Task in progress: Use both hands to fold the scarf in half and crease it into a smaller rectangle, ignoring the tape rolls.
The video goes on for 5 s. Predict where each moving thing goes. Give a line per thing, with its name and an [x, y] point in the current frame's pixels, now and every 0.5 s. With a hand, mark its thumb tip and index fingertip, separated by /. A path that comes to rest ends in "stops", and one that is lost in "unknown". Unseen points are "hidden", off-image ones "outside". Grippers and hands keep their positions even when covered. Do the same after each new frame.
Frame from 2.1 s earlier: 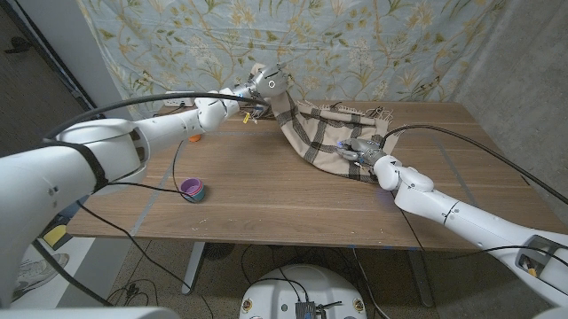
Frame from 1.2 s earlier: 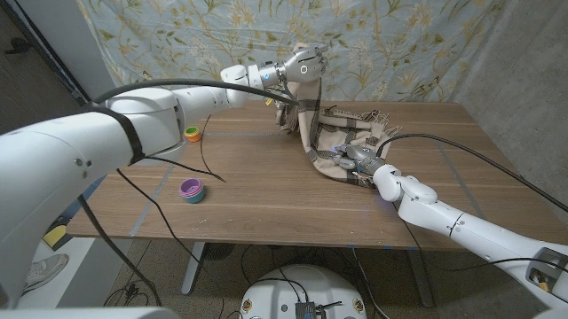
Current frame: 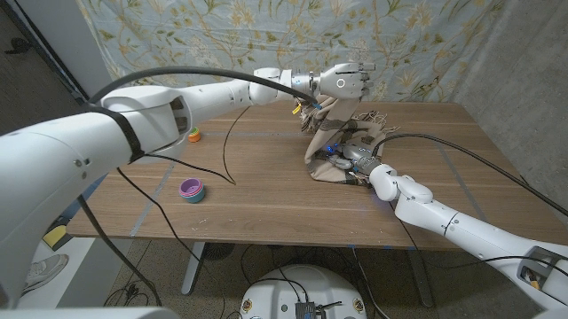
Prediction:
beige plaid scarf: [342, 138] [342, 144] [343, 150] stops
left hand: [356, 96]/[364, 93] [359, 109]/[368, 106] [366, 124]/[387, 115] [362, 124]/[384, 108] [355, 117]/[370, 97] [331, 121]/[343, 102] [323, 117]/[332, 100] [317, 107]/[323, 90] [303, 97]/[308, 85] [285, 90]/[288, 82] [267, 90]/[267, 84]
right hand: [328, 159]/[328, 148] [328, 159]/[328, 149] [332, 162]/[329, 150] [334, 163]/[331, 151] [335, 161]/[332, 149] [336, 152]/[339, 139] [359, 144]/[361, 131] [375, 130]/[385, 122] [374, 130]/[381, 114] [375, 130]/[372, 112] [371, 131]/[365, 114]

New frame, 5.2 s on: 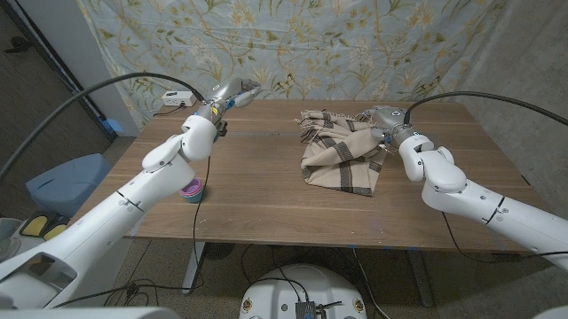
left hand: [260, 90]/[259, 85] [248, 94]/[245, 91] [248, 95]/[244, 92] [249, 95]/[244, 92] [250, 96]/[246, 93] [252, 96]/[247, 93] [253, 94]/[247, 91] [254, 92]/[247, 90] [252, 90]/[245, 88] [249, 91]/[242, 89] [239, 96]/[232, 95]
right hand: [370, 131]/[362, 114] [366, 130]/[356, 116] [364, 128]/[357, 118] [365, 128]/[360, 120] [366, 128]/[363, 119] [370, 131]/[367, 121] [373, 142]/[371, 131] [373, 154]/[370, 144] [367, 176]/[367, 166] [361, 191]/[364, 173] [352, 168]/[352, 150]

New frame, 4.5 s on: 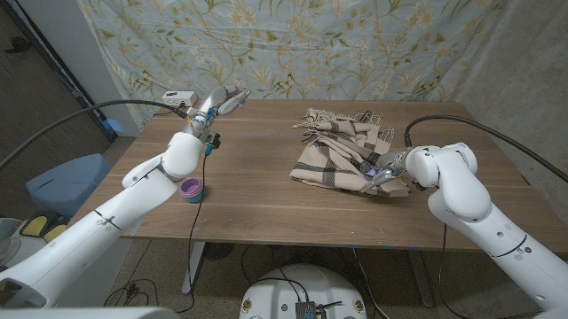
left hand: [249, 91]/[242, 89] [239, 96]/[232, 95] [229, 102]/[222, 100] [228, 102]/[220, 101] [231, 99]/[222, 98] stops
right hand: [361, 191]/[364, 173] [352, 168]/[352, 150] [343, 146]/[341, 126] [337, 120]/[340, 100] [333, 115]/[334, 91] [323, 123]/[325, 100] [323, 134]/[317, 113] [318, 135]/[314, 118] [321, 129]/[317, 120] [330, 120]/[326, 111] [340, 110]/[336, 100]

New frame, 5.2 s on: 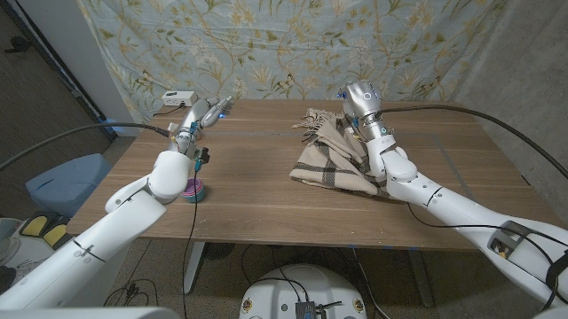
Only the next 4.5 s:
left hand: [232, 97]/[221, 99] [232, 97]/[221, 99] [233, 97]/[222, 98] [234, 95]/[223, 97] [235, 94]/[225, 96] [235, 93]/[225, 95] [234, 92]/[224, 94] [233, 91]/[224, 91] [230, 89]/[224, 86] [227, 88]/[225, 81]
right hand: [343, 106]/[340, 96] [361, 102]/[360, 92] [380, 99]/[380, 90] [383, 99]/[386, 86] [385, 98]/[392, 81] [386, 90]/[393, 65] [384, 83]/[389, 54] [383, 86]/[389, 66] [382, 73]/[388, 61] [382, 61]/[388, 57]

